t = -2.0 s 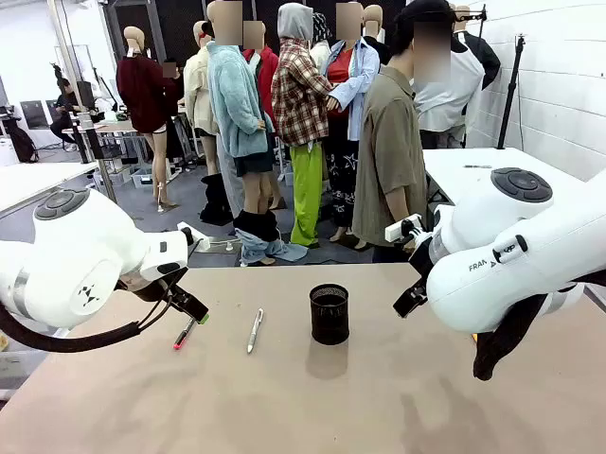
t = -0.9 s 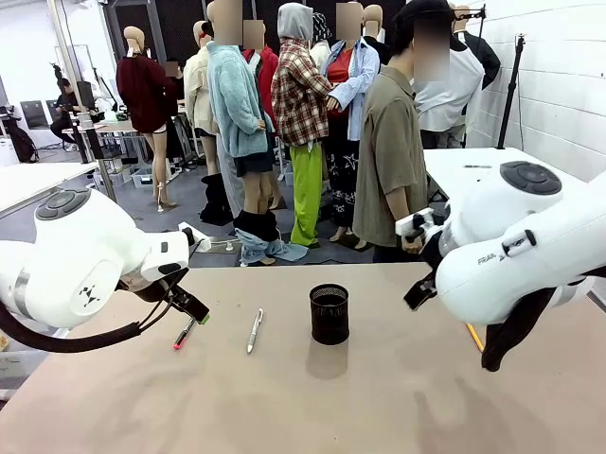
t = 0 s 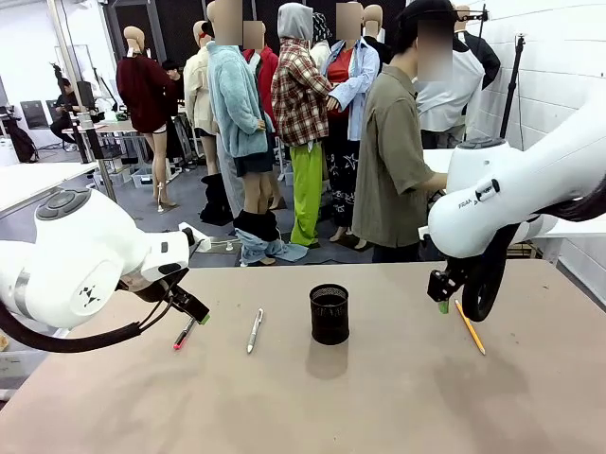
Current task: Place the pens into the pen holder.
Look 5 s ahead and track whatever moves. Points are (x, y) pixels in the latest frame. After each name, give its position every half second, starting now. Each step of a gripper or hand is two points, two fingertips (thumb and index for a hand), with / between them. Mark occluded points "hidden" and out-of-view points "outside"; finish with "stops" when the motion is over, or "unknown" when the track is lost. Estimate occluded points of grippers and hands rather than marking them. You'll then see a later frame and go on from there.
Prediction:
yellow pencil with white eraser: (471, 327) (471, 327) (471, 327) (466, 327) (437, 304) (393, 264) (353, 242) (319, 247) (317, 257) (318, 274) (322, 300)
hand on the left: (466, 181)/(472, 185) (477, 183)/(485, 188) (481, 179)/(488, 184) (462, 168)/(464, 172) outside outside outside outside outside (470, 164)/(472, 169) (477, 166)/(483, 167)
hand on the right: outside outside (431, 164)/(434, 168) (443, 159)/(448, 163) outside outside outside outside outside outside outside
robot's right gripper: (479, 297)/(443, 310) (485, 321)/(448, 329) (481, 328)/(453, 332) (468, 332)/(461, 333) (458, 317)/(455, 318) (400, 269)/(398, 270) (354, 246)/(354, 247) (321, 255)/(320, 256) (320, 267)/(320, 268) (317, 272)/(316, 273) (324, 268)/(318, 276)

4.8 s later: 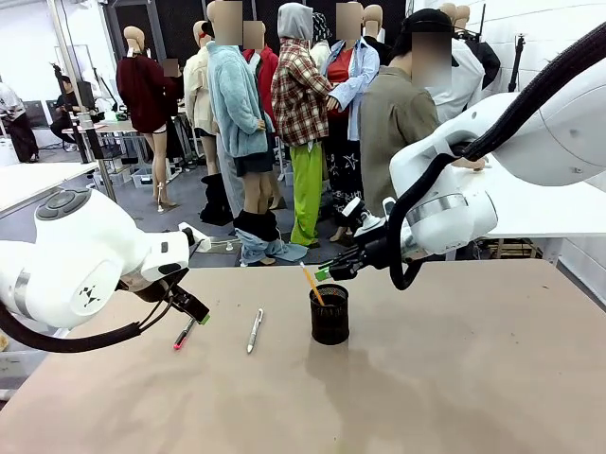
black pen with pink cap: (186, 331) (186, 331) (186, 331) (186, 331) (186, 331) (186, 331) (186, 331) (186, 331) (191, 330) (197, 318) (219, 295)
yellow pencil: hidden hidden (445, 154) (448, 157) (445, 160) (441, 164) (393, 175) (359, 188) (371, 204) (380, 221) (380, 227)
blue and black pen: hidden hidden hidden hidden hidden (433, 165) (386, 176) (355, 189) (369, 206) (378, 221) (376, 228)
grey and black pen: (478, 166) (477, 167) (475, 164) (451, 155) (442, 160) (433, 166) (386, 177) (355, 190) (369, 207) (376, 222) (374, 228)
hand on the left: (478, 166)/(484, 166) (476, 167)/(481, 167) (474, 161)/(479, 163) (445, 157)/(448, 162) (392, 197)/(391, 202) (340, 237)/(334, 241) (314, 241)/(311, 247) (300, 247)/(295, 252) (305, 257)/(299, 262) (299, 266)/(293, 272) (285, 272)/(279, 280)
hand on the right: outside outside outside (440, 156)/(445, 164) (439, 159)/(444, 166) (438, 162)/(443, 167) (390, 172)/(393, 178) (356, 185)/(354, 192) (369, 201)/(365, 209) (375, 216)/(369, 224) (371, 222)/(365, 231)
robot's left gripper: (204, 319)/(176, 301) (204, 319)/(176, 301) (204, 319)/(176, 301) (204, 319)/(176, 301) (205, 323)/(176, 307) (199, 314)/(170, 307) (203, 329)/(173, 323) (197, 335)/(178, 330) (192, 332)/(186, 331) (197, 324)/(193, 322) (220, 291)/(218, 289)
robot's right gripper: (319, 272)/(316, 277) (356, 253)/(346, 265) (463, 233)/(443, 246) (524, 267)/(497, 279) (537, 259)/(507, 269) (539, 265)/(510, 275) stops

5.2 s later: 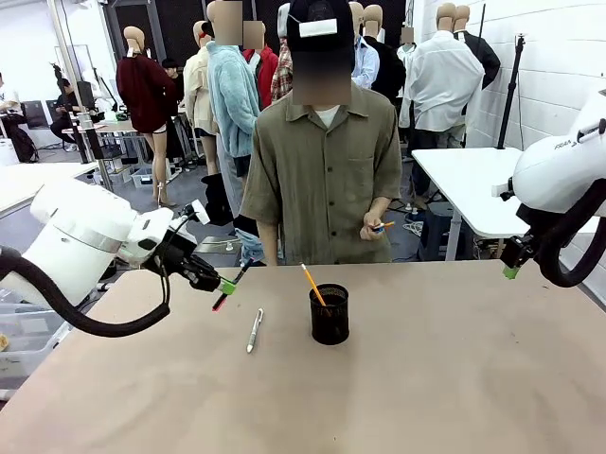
black pen with pink cap: (233, 285) (255, 292) (271, 283) (283, 281) (276, 277) (156, 275) (109, 284) (189, 249) (272, 234) (312, 247) (328, 259)
yellow pencil: (380, 227) (375, 229) (372, 234) (372, 238) (344, 255) (330, 294) (333, 296) (341, 301) stops
blue and black pen: (375, 229) (371, 231) (370, 236) (365, 244) (338, 261) (324, 299) (322, 306) stops
grey and black pen: (373, 229) (369, 231) (367, 236) (362, 247) (336, 265) (330, 302) (332, 308) stops
hand on the left: (279, 274)/(275, 283) (281, 271)/(277, 280) (294, 267)/(288, 276) (293, 273)/(288, 283) (293, 271)/(288, 281) (291, 269)/(286, 279) (289, 270)/(284, 279) (287, 276)/(282, 286) (285, 279)/(280, 288) outside outside
hand on the right: (369, 222)/(364, 232) (365, 224)/(360, 234) (367, 228)/(361, 238) (360, 233)/(356, 244) (330, 252)/(328, 264) (314, 269)/(317, 278) (325, 260)/(329, 268) (384, 242)/(386, 252) (396, 265)/(401, 274) outside outside
robot's left gripper: (231, 289)/(230, 287) (254, 299)/(253, 296) (273, 288)/(273, 285) (284, 288)/(284, 286) (284, 287)/(284, 284) (145, 285)/(145, 282) (105, 297)/(106, 294) (198, 253)/(199, 250) (280, 239)/(280, 236) (320, 258)/(320, 256) (327, 263)/(327, 260)

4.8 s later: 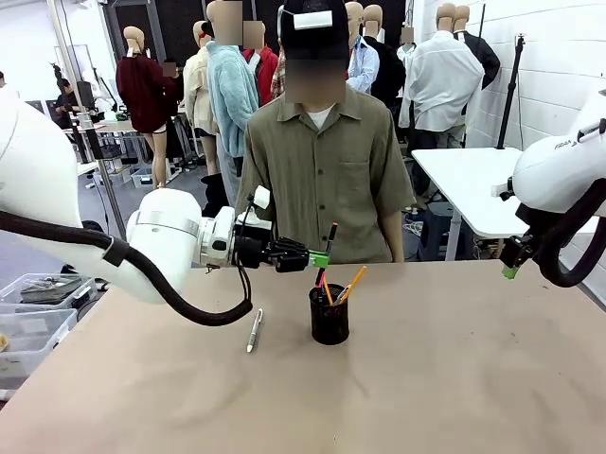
black pen with pink cap: (326, 254) (331, 265) (336, 275) (337, 288) (336, 301) (335, 311) stops
robot's left gripper: (328, 263)/(327, 260) (331, 272)/(331, 269) (337, 282)/(336, 280) (336, 289)/(335, 284) (318, 282)/(316, 268) (247, 251)/(238, 239) (202, 292)/(188, 283) (240, 274)/(222, 270) (265, 306)/(247, 299) (271, 320)/(253, 314) (267, 325)/(248, 319)

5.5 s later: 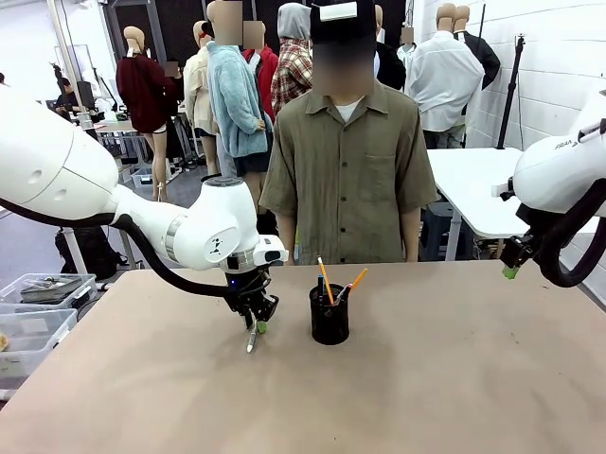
white pen: (255, 331) (252, 331) (254, 306) (301, 258) (295, 239) (310, 253) (324, 254) (328, 265) (330, 279) (329, 303) (328, 302)
robot's left gripper: (263, 329)/(250, 325) (256, 329)/(252, 327) (258, 303)/(255, 302) (301, 259)/(298, 258) (298, 236)/(296, 235) (311, 253)/(309, 252) (326, 253)/(324, 251) (337, 269)/(335, 267) (330, 274)/(329, 272) (331, 281)/(326, 273) (301, 269)/(294, 259)

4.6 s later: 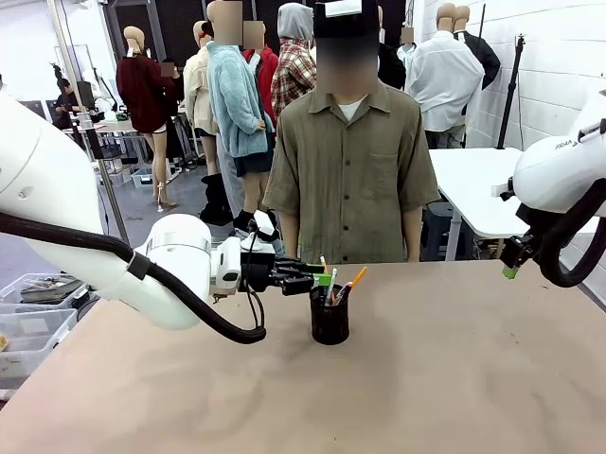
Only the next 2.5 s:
robot's left gripper: (330, 280)/(324, 271) (290, 270)/(283, 261) (231, 294)/(222, 286) (171, 314)/(158, 306) (168, 312)/(139, 302) (168, 316)/(136, 306)

